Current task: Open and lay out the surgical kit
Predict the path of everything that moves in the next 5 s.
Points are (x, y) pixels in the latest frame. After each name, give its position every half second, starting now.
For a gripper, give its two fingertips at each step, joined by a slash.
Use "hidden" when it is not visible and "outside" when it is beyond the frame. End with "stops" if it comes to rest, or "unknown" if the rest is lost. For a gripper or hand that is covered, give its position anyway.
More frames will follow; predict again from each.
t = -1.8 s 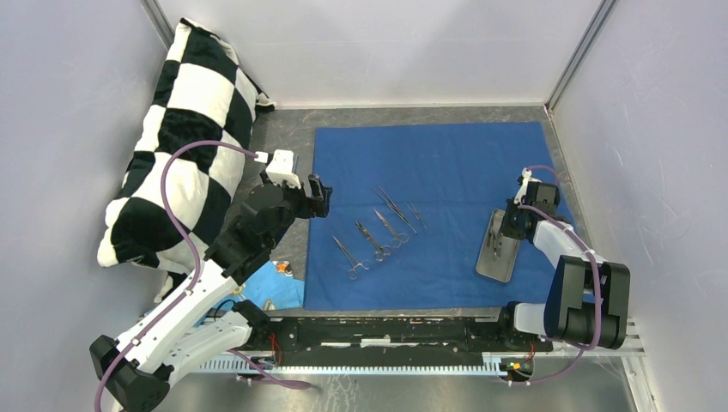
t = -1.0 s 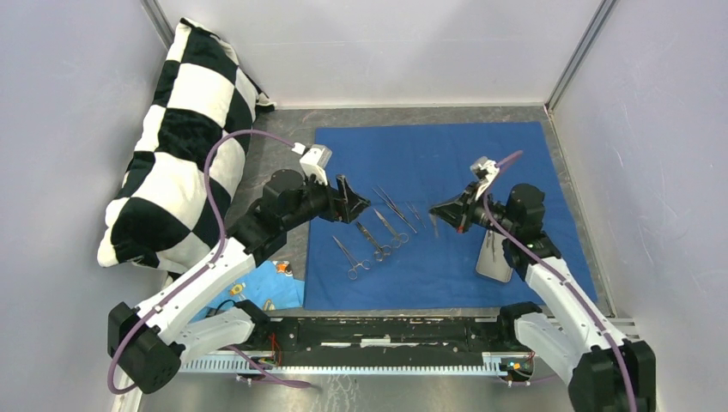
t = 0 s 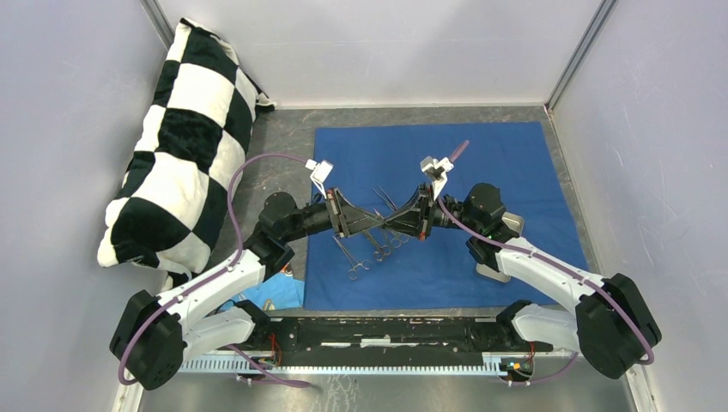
dark pointed steel tweezers: (384, 225) (374, 220) (361, 217) (353, 220) (357, 216) (393, 209) (410, 206) stops
robot's left gripper: (381, 218)/(383, 220) (378, 217)/(378, 217) (357, 206)/(357, 206) (348, 208)/(348, 208) (345, 208)/(348, 208) (304, 175)/(332, 176) (294, 183)/(323, 185) stops
robot's right gripper: (380, 225)/(380, 225) (376, 227)/(377, 222) (360, 232)/(365, 225) (353, 229)/(357, 225) (355, 228)/(355, 228) (404, 205)/(404, 205) (408, 198)/(408, 198) stops

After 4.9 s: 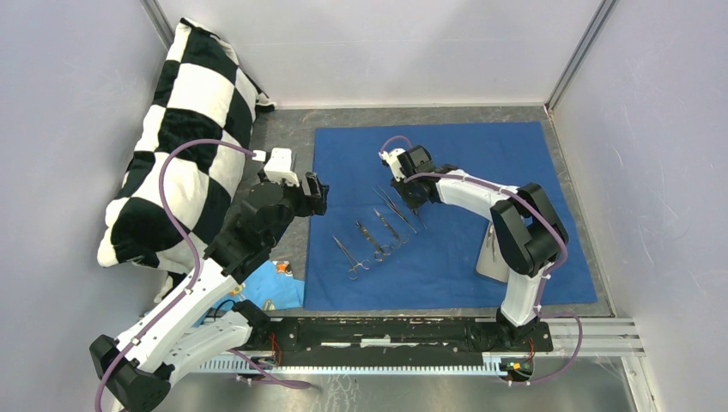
slim steel scalpel handle: (494, 246) (494, 246) (494, 246) (495, 246) (486, 227) (395, 226) (378, 226) (371, 225) (352, 216) (344, 215) (353, 213)
robot's left gripper: (297, 183)/(326, 185) (300, 183)/(329, 186) (301, 184)/(331, 188) (302, 184)/(331, 188) (305, 185)/(335, 190) (372, 209)/(382, 224) (362, 201)/(373, 217) (370, 211)/(374, 218) (354, 199)/(354, 199) (340, 197)/(340, 197) (332, 197)/(346, 199)
robot's right gripper: (409, 203)/(413, 201) (464, 200)/(475, 197) (491, 236)/(496, 236) (495, 245)/(496, 245) (504, 228)/(504, 228) (399, 223)/(399, 223) (377, 224)/(377, 224) (369, 228)/(369, 228) (364, 219)/(368, 214) (343, 223)/(349, 216) (344, 220)/(344, 220)

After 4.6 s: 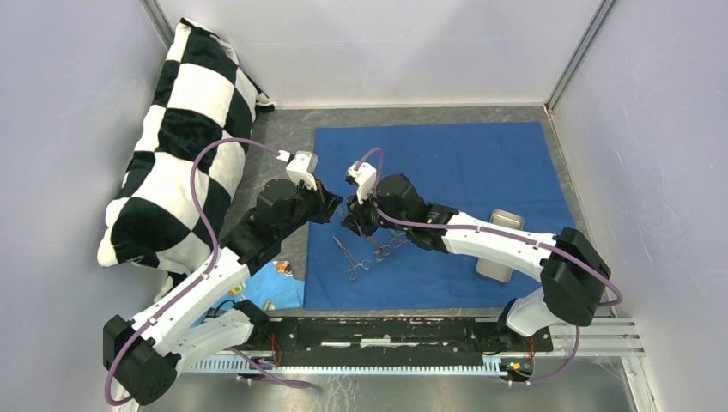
slim steel scalpel handle: (344, 215) (357, 213) (424, 207) stops
slim steel scalpel handle: hidden hidden (490, 233) (490, 233) (490, 233) (490, 233) (490, 233) (490, 233) (490, 233) (497, 232) (454, 216)
robot's left gripper: (340, 197)/(340, 197) (323, 194)/(350, 199) (318, 191)/(347, 196) (318, 191)/(347, 197) (319, 192)/(347, 197) (319, 192)/(348, 197) (320, 192)/(348, 198) (321, 193)/(349, 198) (321, 193)/(349, 198) (322, 193)/(350, 199) (335, 200)/(360, 207)
robot's right gripper: (342, 221)/(345, 218) (356, 216)/(356, 216) (429, 211)/(429, 211) (431, 211)/(431, 211) (432, 212)/(432, 212) (431, 215)/(433, 213) (433, 204)/(441, 199) (500, 230)/(512, 231) (490, 225)/(497, 226) (496, 226)/(496, 226) (453, 205)/(453, 205)

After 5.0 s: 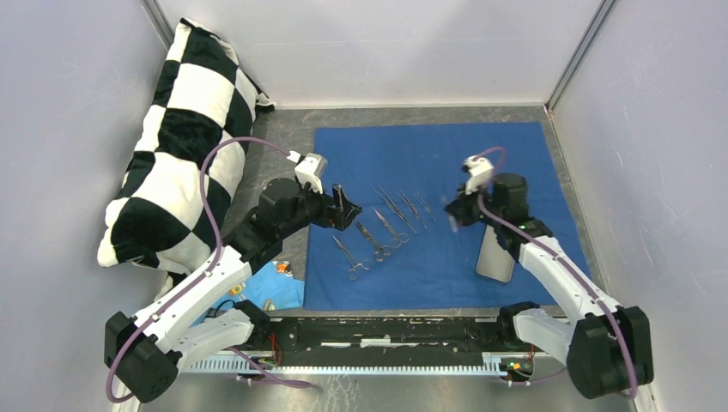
slim steel scalpel handle: (449, 214) (369, 230) (366, 227) (365, 225) (366, 225) (370, 230) (373, 233) (382, 228) (401, 205) (412, 190) (414, 191)
robot's left gripper: (337, 200)/(361, 208) (349, 208)/(366, 215) (348, 205)/(361, 210) (359, 207)/(360, 207) (362, 207)/(362, 207) (370, 213)/(370, 213) (372, 217)/(372, 217) (370, 213)/(373, 219) (331, 196)/(356, 201) stops
robot's right gripper: (446, 206)/(446, 206) (366, 222)/(366, 222) (360, 218)/(360, 218) (356, 217)/(356, 217) (354, 220)/(360, 212) (377, 229)/(380, 221) (376, 238)/(376, 235) (376, 237)/(376, 237) (415, 205)/(415, 205) (419, 190)/(419, 190) (420, 194)/(420, 194)

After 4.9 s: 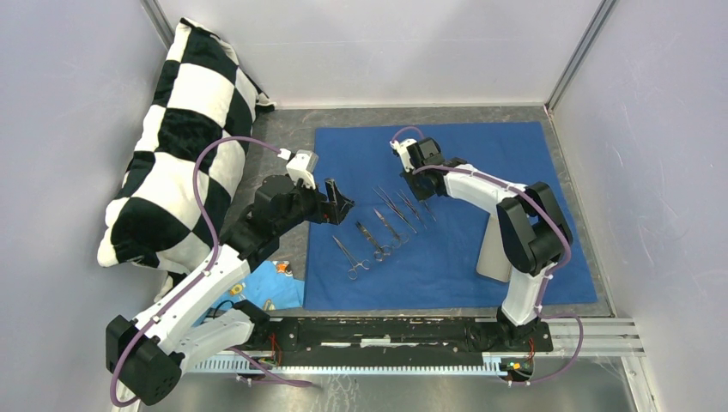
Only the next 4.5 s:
robot's left gripper: (327, 197)/(353, 202) (327, 197)/(353, 202) (327, 197)/(353, 202) (328, 197)/(353, 202) (328, 198)/(354, 203) (328, 198)/(354, 203) (330, 198)/(355, 204) (330, 198)/(355, 203) (330, 198)/(355, 203) (322, 183)/(350, 189)
robot's right gripper: (420, 193)/(420, 193) (418, 193)/(418, 193) (413, 182)/(413, 182) (411, 183)/(411, 183) (412, 185)/(412, 185) (412, 185)/(412, 185) (411, 186)/(413, 185) (412, 186)/(415, 184) (426, 176)/(436, 171) (462, 180)/(498, 164)

